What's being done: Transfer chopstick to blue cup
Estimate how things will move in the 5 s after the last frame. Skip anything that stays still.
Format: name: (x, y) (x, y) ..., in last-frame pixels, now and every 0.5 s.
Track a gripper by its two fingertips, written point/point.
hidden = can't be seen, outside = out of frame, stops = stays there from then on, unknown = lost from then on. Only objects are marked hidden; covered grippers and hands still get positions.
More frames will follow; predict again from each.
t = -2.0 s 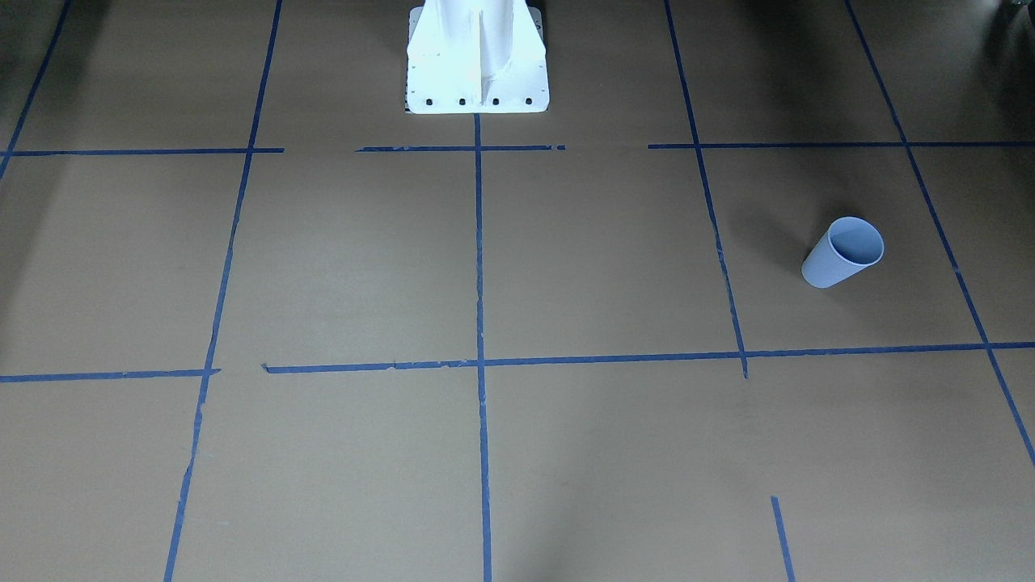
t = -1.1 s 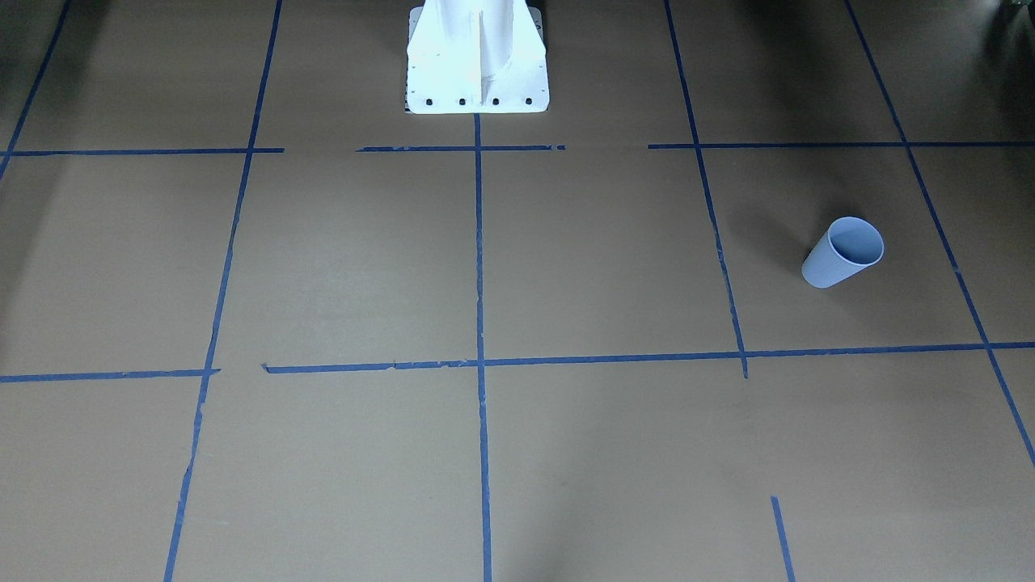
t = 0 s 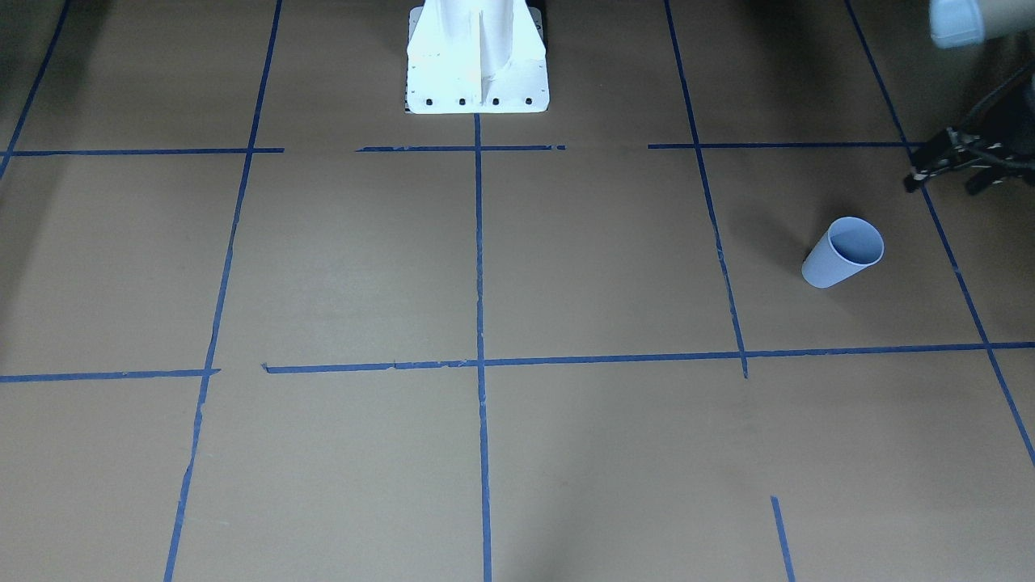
blue cup: (843, 252) (843, 252) (843, 252) (843, 252) (838, 250) (827, 246) (815, 241) (695, 242) (558, 243) (472, 245) (474, 249)
robot's left gripper: (968, 190)/(910, 187) (916, 200)/(862, 198) (912, 227)/(859, 225) (906, 237)/(853, 235) (889, 241)/(838, 239) (868, 245)/(847, 244) (843, 238)/(841, 238) (704, 227)/(702, 227) (533, 226)/(531, 226) (497, 243)/(495, 243) (501, 247)/(497, 248)

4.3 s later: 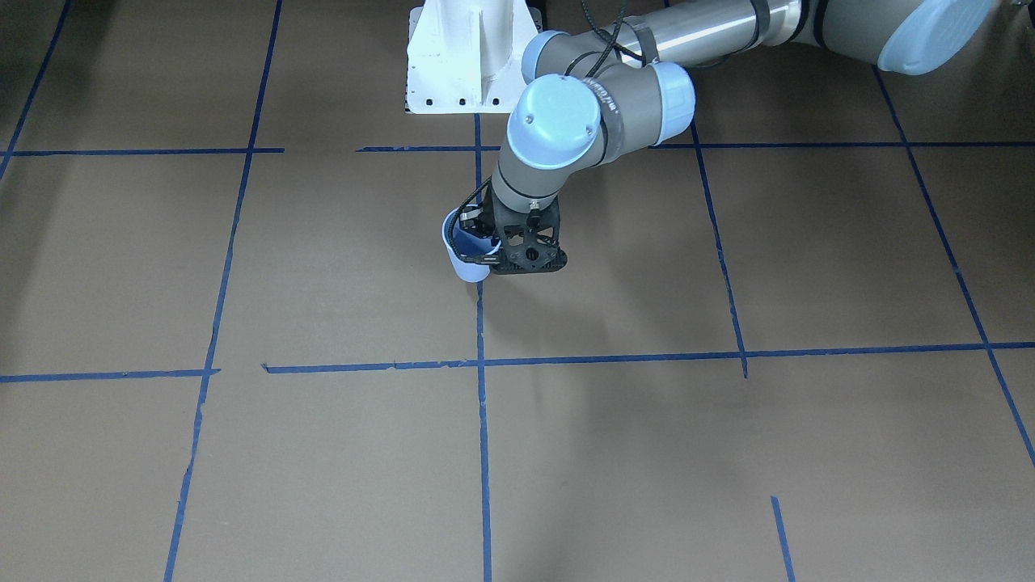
robot's left gripper: (500, 238)/(497, 239) (499, 247)/(497, 247) (513, 248)/(491, 249) (552, 249)/(494, 253) (600, 229)/(539, 233) (659, 221)/(599, 223) (666, 220)/(606, 222) (667, 217)/(607, 218) (666, 218)/(607, 220) stops

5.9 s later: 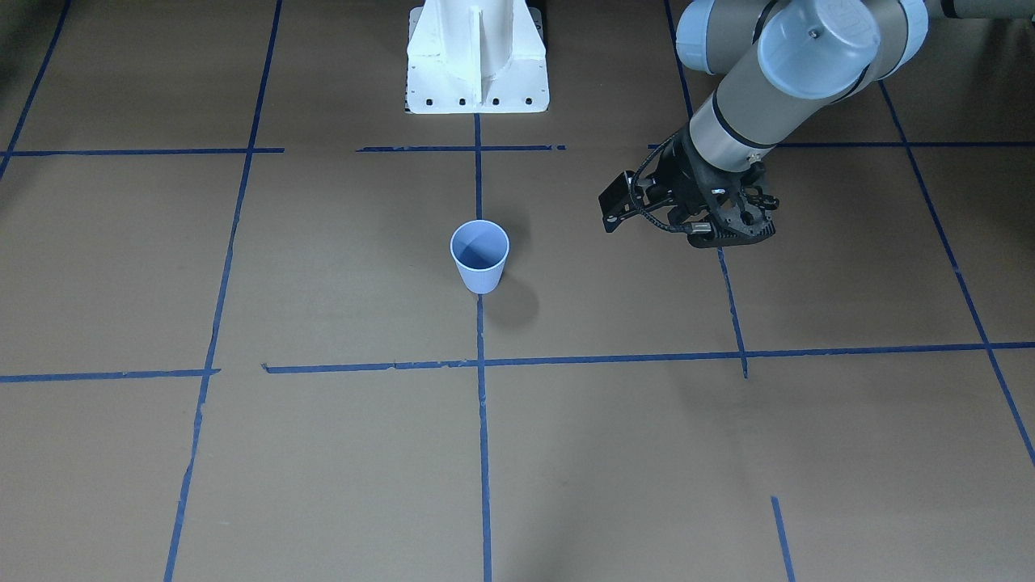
pink chopstick: hidden hidden hidden hidden hidden hidden (201, 215) (285, 207) (429, 194) (477, 208) (486, 228)
robot's left gripper: (669, 222)/(610, 226) (667, 220)/(608, 223) (667, 218)/(607, 220) (674, 218)/(615, 221) (721, 229)/(662, 231) (853, 261)/(790, 255) (961, 278)/(893, 267) (1031, 289)/(960, 276) outside/(974, 276) stops
robot's right gripper: outside outside outside outside outside outside (81, 236)/(70, 236) (295, 223)/(284, 222) (436, 206)/(426, 205) (488, 220)/(480, 219) (495, 224)/(486, 224)

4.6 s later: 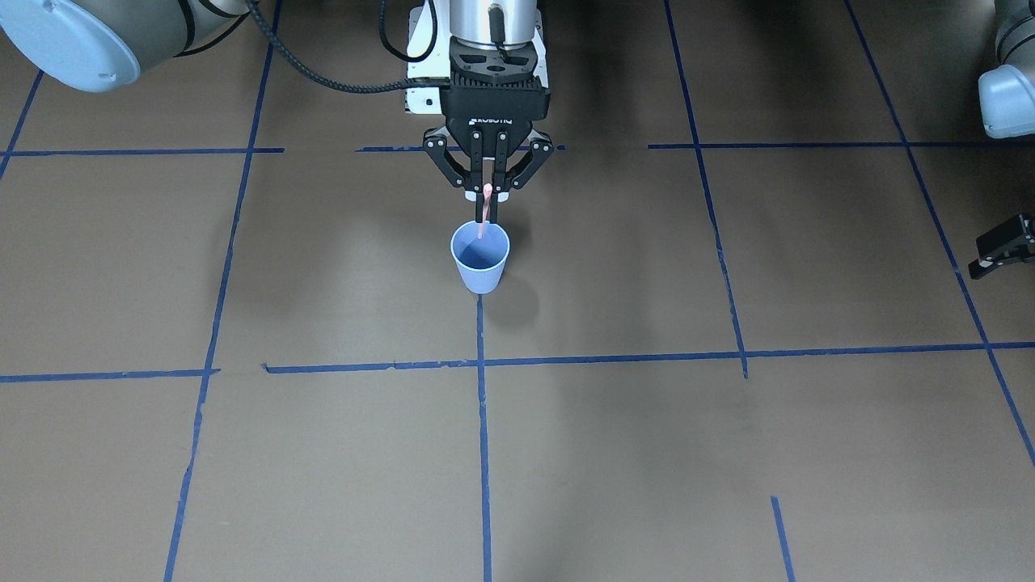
pink chopstick: (485, 212) (486, 231) (484, 250) (481, 269) stops
robot's left gripper: outside/(974, 273) outside/(974, 273) outside/(974, 273) outside/(975, 273) outside/(990, 268) outside outside outside outside outside outside
robot's right gripper: (491, 222)/(482, 222) (494, 225)/(486, 225) (517, 223)/(467, 223) (467, 203)/(384, 200) (260, 186)/(166, 188) (27, 224)/outside outside outside outside outside outside

